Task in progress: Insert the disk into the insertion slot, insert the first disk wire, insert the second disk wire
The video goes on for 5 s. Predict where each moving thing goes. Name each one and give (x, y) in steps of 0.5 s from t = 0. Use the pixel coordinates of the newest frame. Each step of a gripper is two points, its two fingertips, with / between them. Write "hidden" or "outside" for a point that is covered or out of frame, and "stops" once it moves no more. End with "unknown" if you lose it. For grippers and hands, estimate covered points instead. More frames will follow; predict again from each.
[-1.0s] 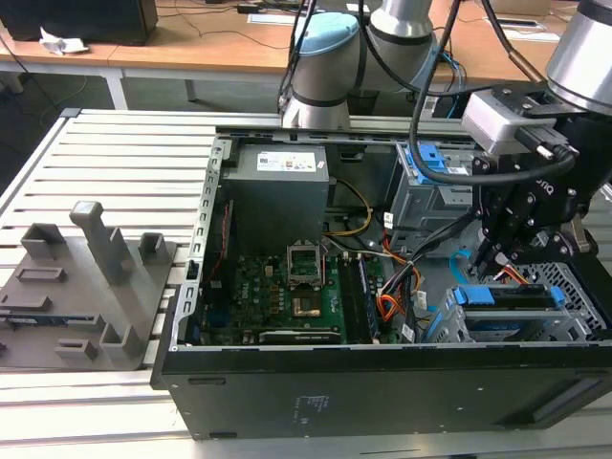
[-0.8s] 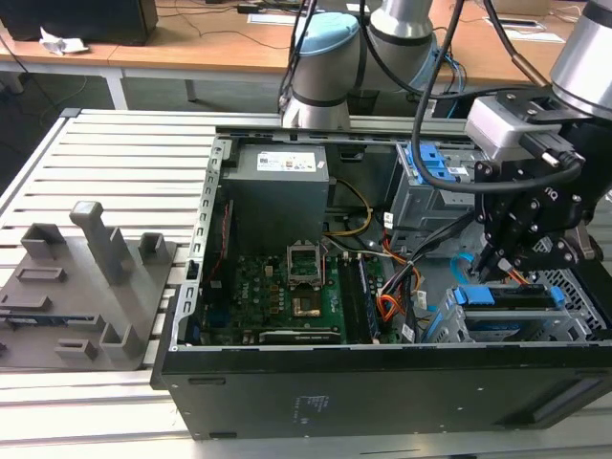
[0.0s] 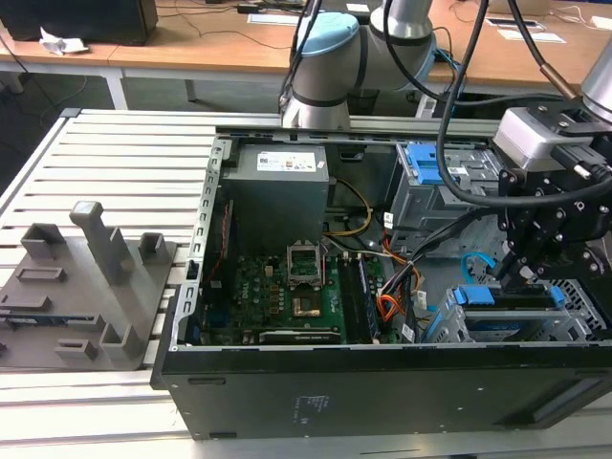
blue disk data cable: (475, 270) (478, 268) (482, 268) (482, 268) (482, 268) (483, 268) (483, 268) stops
gripper: (508, 274)/(512, 279) (508, 275)/(511, 280) (514, 276)/(517, 281) (513, 277)/(517, 282) (513, 278)/(516, 283) (515, 279)/(518, 284) (514, 281)/(518, 286) (517, 282)/(520, 287) (518, 275)/(525, 286) (536, 257)/(536, 257) (527, 252)/(528, 252)

